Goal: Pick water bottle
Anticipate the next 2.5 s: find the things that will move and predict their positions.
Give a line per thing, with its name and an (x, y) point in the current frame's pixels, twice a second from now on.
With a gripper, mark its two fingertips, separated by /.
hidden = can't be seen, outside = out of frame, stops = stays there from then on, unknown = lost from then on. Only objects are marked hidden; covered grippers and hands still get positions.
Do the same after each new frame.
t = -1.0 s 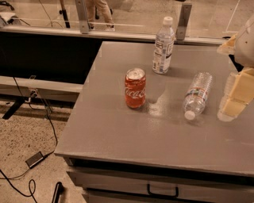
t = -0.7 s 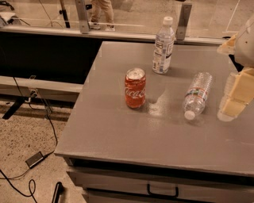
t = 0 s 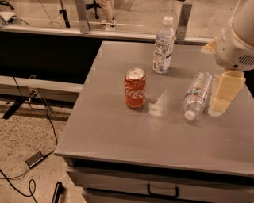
clear water bottle with red and green label: (198, 95) (198, 95) (198, 95) (197, 95) (198, 91) (199, 88)
robot gripper: (202, 51)/(213, 115) (187, 57)/(212, 110) (183, 67)/(211, 110) (184, 79)/(208, 110) (189, 82)/(205, 104) (193, 81)/(206, 99)

